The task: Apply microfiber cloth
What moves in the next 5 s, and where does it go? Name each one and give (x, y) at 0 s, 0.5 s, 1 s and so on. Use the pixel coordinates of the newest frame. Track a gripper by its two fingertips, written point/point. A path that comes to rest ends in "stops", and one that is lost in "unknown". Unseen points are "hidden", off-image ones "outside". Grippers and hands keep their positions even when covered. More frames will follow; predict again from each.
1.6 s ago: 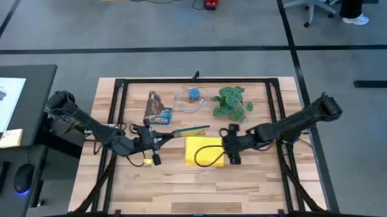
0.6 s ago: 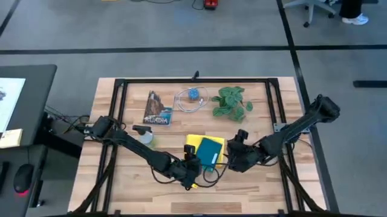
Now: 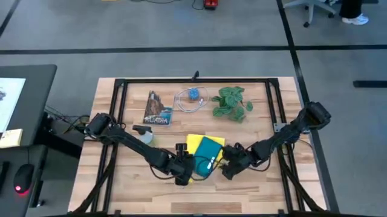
teal notebook: (206, 157) (206, 157) (205, 158) (205, 161) (206, 161) (210, 148) (212, 140) (212, 134) (210, 127) (203, 128) (198, 130)
left gripper: (200, 159)/(200, 161) (199, 157)/(199, 160) (198, 156)/(198, 159) (198, 156)/(199, 159) (199, 154)/(200, 159) (191, 151)/(194, 158) (185, 148)/(189, 156) (185, 147)/(189, 156) (192, 143)/(195, 152) (197, 134)/(200, 143) (195, 133)/(198, 139)
right gripper: (219, 151)/(215, 161) (217, 150)/(214, 157) (215, 149)/(213, 153) (214, 153)/(213, 155) (213, 151)/(212, 154) (220, 145)/(219, 147) (223, 141)/(223, 144) (223, 139)/(223, 141) (222, 134)/(221, 136) (214, 134)/(214, 136) (208, 133)/(208, 136)

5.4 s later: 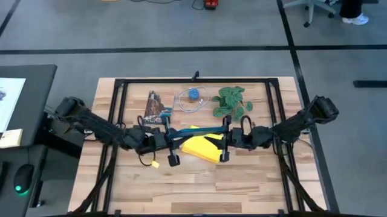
teal notebook: (196, 131) (175, 124) (169, 124) (167, 127) (167, 127) (166, 134) (170, 132) (174, 135) stops
spray bottle with green label: (146, 137) (146, 137) (146, 137) (146, 137) (146, 137) (192, 159) (235, 184) (234, 188) (221, 201) (212, 205) (210, 206)
left gripper: (193, 132)/(194, 135) (174, 124)/(175, 127) (166, 124)/(167, 127) (166, 127)/(167, 130) (166, 127)/(167, 130) (164, 134)/(164, 137) (168, 133)/(169, 135) (174, 136)/(175, 138) stops
right gripper: (206, 131)/(204, 137) (186, 133)/(186, 149) (154, 126)/(152, 140) (145, 128)/(146, 136) (145, 130)/(145, 135) (182, 151)/(185, 155) (230, 178)/(234, 181) (232, 176)/(237, 180) (230, 177)/(235, 185) (225, 196)/(231, 210) (223, 203)/(228, 216)

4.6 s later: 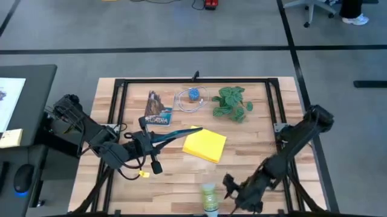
spray bottle with green label: (210, 206) (210, 206) (209, 206) (209, 206) (208, 204) (202, 200) (195, 200) (193, 201) (194, 198) (202, 187) (210, 176)
right gripper: (224, 200)/(230, 215) (223, 204)/(228, 216) (217, 203)/(221, 216) (208, 208)/(215, 216) (202, 212)/(212, 216) (200, 202)/(210, 214) (200, 201)/(207, 213) (202, 212)/(207, 216) (206, 211)/(208, 216) (207, 205)/(210, 208) (207, 198)/(211, 201)

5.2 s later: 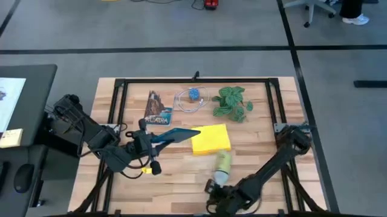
teal notebook: (175, 135) (184, 141) (195, 143) (201, 147) (203, 147) (204, 146) (204, 145) (203, 140) (203, 134) (210, 135) (212, 135)
spray bottle with green label: (221, 171) (244, 186) (233, 182) (234, 180) (234, 179) (234, 178) (232, 178) (231, 178) (229, 177) stops
left gripper: (174, 137)/(175, 140) (182, 143)/(183, 145) (195, 143)/(195, 146) (201, 148)/(202, 150) (204, 148)/(204, 150) (204, 147)/(204, 149) (204, 146)/(204, 148) (203, 141)/(204, 143) (202, 135)/(203, 138) (209, 138)/(210, 140) (210, 138)/(212, 140)
right gripper: (212, 188)/(216, 192) (233, 179)/(232, 187) (232, 168)/(229, 175) (233, 167)/(227, 177) (238, 166)/(233, 181) (241, 164)/(240, 182) (236, 160)/(240, 179) (230, 160)/(234, 179) (224, 161)/(228, 179) stops

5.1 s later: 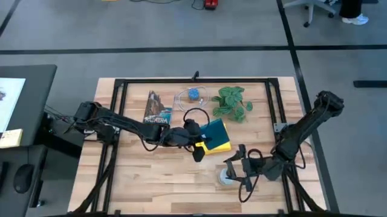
teal notebook: (212, 134) (211, 135) (210, 136) (210, 137) (210, 137) (210, 137) (206, 138) (199, 133) (200, 134) (202, 133) (193, 133)
spray bottle with green label: (228, 176) (230, 175) (239, 166) (250, 153) (257, 153) stops
left gripper: (210, 137)/(212, 140) (209, 138)/(211, 140) (208, 139)/(209, 142) (208, 140)/(209, 143) (208, 140)/(209, 143) (208, 140)/(209, 143) (205, 140)/(206, 143) (198, 134)/(199, 137) (199, 136)/(200, 138) (201, 134)/(203, 136) (193, 135)/(195, 137)
right gripper: (223, 162)/(226, 178) (227, 165)/(230, 180) (235, 154)/(237, 169) (248, 139)/(248, 153) (253, 139)/(256, 154) (251, 140)/(255, 155) (245, 134)/(248, 151) (223, 147)/(225, 163) (216, 162)/(220, 178) stops

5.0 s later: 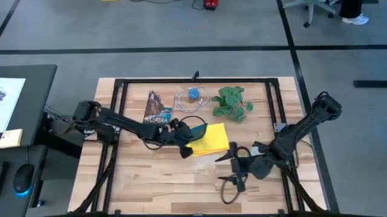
teal notebook: (193, 133) (174, 130) (172, 132) (170, 132) (171, 133) (183, 143) (181, 138) (180, 138) (180, 136) (180, 135) (178, 137)
yellow microfiber cloth: (208, 139) (208, 139) (207, 139) (206, 150) (188, 139) (181, 137) (183, 142) (181, 131) (188, 136) (193, 144) (204, 139)
left gripper: (193, 135)/(195, 137) (172, 134)/(174, 137) (170, 137)/(171, 140) (168, 136)/(169, 139) (172, 138)/(174, 140) (182, 148)/(183, 151) (178, 143)/(180, 146) stops
right gripper: (215, 161)/(217, 178) (201, 148)/(201, 163) (195, 141)/(195, 149) (196, 149)/(197, 152) (194, 138)/(193, 140) (177, 138)/(176, 141) (184, 142)/(183, 145) (182, 132)/(180, 135) (188, 138)/(186, 140) (192, 145)/(190, 147) (203, 142)/(201, 144)

